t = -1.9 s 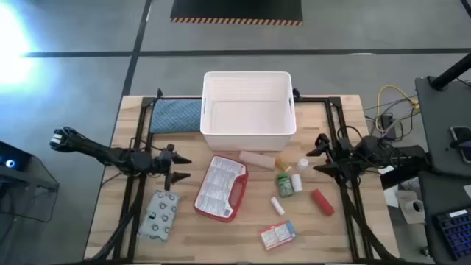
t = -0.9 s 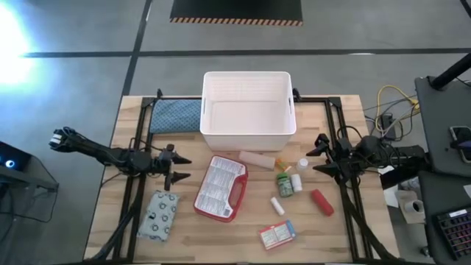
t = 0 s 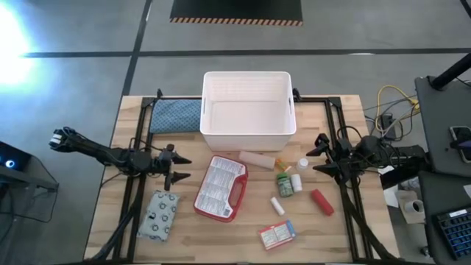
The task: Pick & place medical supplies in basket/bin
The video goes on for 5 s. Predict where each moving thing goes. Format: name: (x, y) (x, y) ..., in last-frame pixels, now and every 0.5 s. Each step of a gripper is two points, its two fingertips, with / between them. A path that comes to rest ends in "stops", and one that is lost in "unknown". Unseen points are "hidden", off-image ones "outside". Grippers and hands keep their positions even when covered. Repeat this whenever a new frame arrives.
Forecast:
small white-capped bottle: (302, 165) (302, 165) (302, 165) hidden hidden hidden (294, 169) hidden hidden (286, 152) hidden
robot's right gripper: (312, 166)/(306, 155) (313, 166)/(306, 155) (334, 141)/(322, 135) (293, 168)/(294, 167) (307, 166)/(316, 162) (303, 166)/(314, 161) (297, 167)/(310, 161) (295, 167)/(305, 161) (296, 167)/(301, 164) (283, 150)/(287, 147) (276, 121)/(281, 118)

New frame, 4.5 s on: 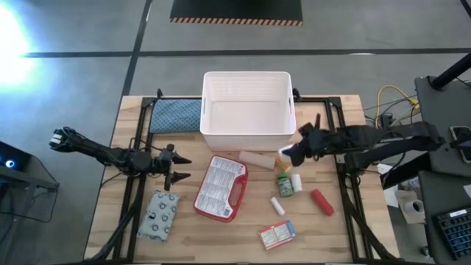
small white-capped bottle: (286, 152) hidden hidden hidden hidden (257, 133) (259, 133) (261, 132) (263, 132) stops
red bandage roll: (322, 202) (322, 202) (322, 202) (322, 202) (322, 202) (322, 202) (322, 202) (326, 200) (278, 184) (267, 99) (253, 111)
robot's right gripper: (283, 150)/(287, 147) (276, 121)/(281, 118) (262, 107)/(272, 102) (255, 117)/(265, 104) (299, 154)/(312, 145) (317, 197)/(328, 186) (311, 203)/(321, 193) (322, 205)/(326, 201) (272, 180)/(273, 179) (260, 101)/(266, 98) (247, 104)/(258, 95)

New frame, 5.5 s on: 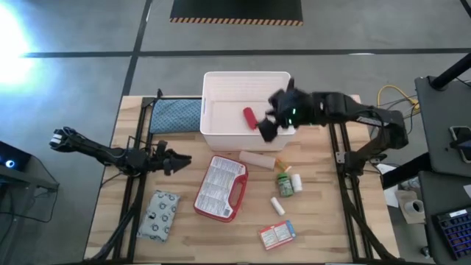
white pill bottle: (297, 183) (297, 183) hidden hidden (300, 182) hidden (268, 100) (271, 119) (272, 124) stops
slim white tube: (277, 206) (277, 206) (277, 206) (277, 206) (277, 206) (276, 208) (274, 216) stops
green bottle: (285, 185) (285, 185) (285, 185) (284, 185) (284, 185) (275, 188) (264, 203) (259, 206) (253, 204) (251, 204) (257, 205)
robot's left gripper: (192, 158)/(193, 162) (192, 168)/(192, 173) (192, 170)/(191, 175) (192, 170)/(191, 176) (192, 162)/(193, 167) (192, 162)/(193, 166) (192, 162)/(194, 166) (193, 163)/(194, 164) (193, 165)/(194, 167) stops
robot's right gripper: (257, 124)/(266, 116) (276, 175)/(290, 170) (294, 191)/(308, 190) (297, 182)/(309, 183) (295, 181)/(306, 179) (284, 180)/(290, 178) (261, 110)/(268, 108) (262, 110)/(273, 102) (285, 154)/(296, 144) (281, 174)/(291, 166) (281, 173)/(291, 165)

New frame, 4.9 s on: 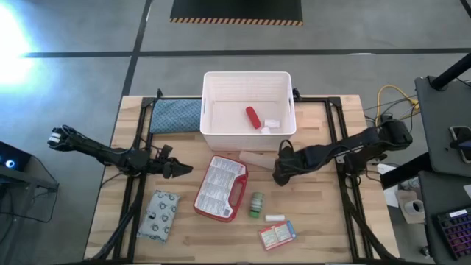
orange pill bottle: hidden hidden (266, 151) (254, 140) (241, 129) (240, 130) stops
slim white tube: (274, 218) (274, 218) (274, 218) (274, 218) (274, 218) (274, 218) (274, 218) hidden hidden (267, 101) hidden
robot's left gripper: (193, 169)/(193, 171) (192, 168)/(194, 170) (192, 168)/(194, 170) (193, 168)/(193, 171) (174, 169)/(180, 176) (181, 171)/(186, 180) stops
robot's right gripper: (281, 173)/(291, 165) (283, 173)/(289, 168) (265, 153)/(268, 150) (259, 102)/(269, 97) (264, 114)/(275, 105) (285, 175)/(293, 164) (271, 218)/(274, 205) (269, 225)/(270, 214) (275, 205)/(275, 204) (268, 106)/(272, 104) (256, 115)/(264, 107)

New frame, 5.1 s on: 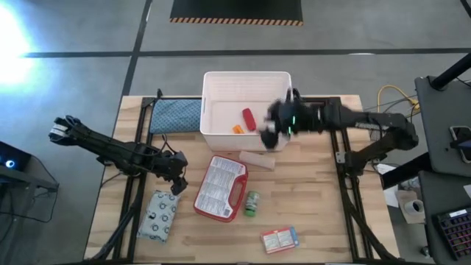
small white-capped bottle: hidden (266, 132) (266, 132) (266, 132) (266, 132) hidden hidden (245, 133) stops
white pill bottle: (272, 124) (272, 124) (272, 124) (272, 124) (272, 124) hidden hidden (256, 103) stops
orange pill bottle: (238, 130) (238, 130) (238, 130) (238, 130) (238, 130) (237, 130) (233, 130) (230, 130) stops
green bottle: (252, 204) (255, 205) hidden (256, 205) (263, 188) (272, 120) (271, 127) stops
robot's right gripper: (257, 133)/(264, 123) (269, 195)/(280, 191) (249, 209)/(262, 210) (247, 200)/(261, 202) (257, 196)/(264, 196) (271, 97)/(285, 100) (253, 139)/(266, 127) (277, 183)/(292, 172) (268, 171)/(277, 160) (261, 170)/(269, 158) (265, 174)/(270, 168)

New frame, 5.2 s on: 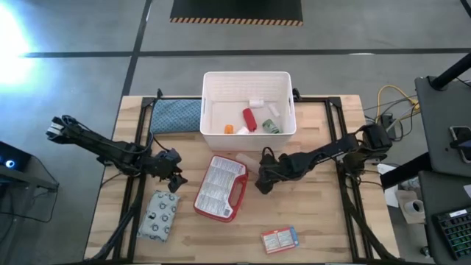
green bottle: (271, 128) (271, 128) (271, 128) hidden (263, 135) stops
beige bandage roll: (252, 165) (241, 157) (256, 101) hidden (270, 121) stops
red first aid case: (221, 188) (212, 199) stops
red and blue bandage box: (280, 240) (280, 240) (280, 240) (280, 240) (280, 240) (280, 240) (279, 239) (276, 236) (276, 236) (274, 234) (269, 232)
robot's left gripper: (182, 171)/(188, 180) (183, 171)/(187, 180) (182, 172)/(187, 181) (182, 175)/(186, 185) (188, 177)/(189, 188) (202, 182)/(201, 190) (218, 189)/(218, 197) (242, 201)/(243, 213) (256, 212)/(254, 226) (257, 217)/(256, 230) (257, 217)/(256, 229)
robot's right gripper: (264, 176)/(265, 175) (259, 165)/(259, 165) (267, 106)/(270, 104) (257, 160)/(266, 149) (281, 234)/(290, 225) (294, 259)/(302, 249) (292, 253)/(295, 238) (283, 228)/(290, 218) (290, 258)/(299, 251) (278, 255)/(287, 251) (271, 235)/(279, 232)

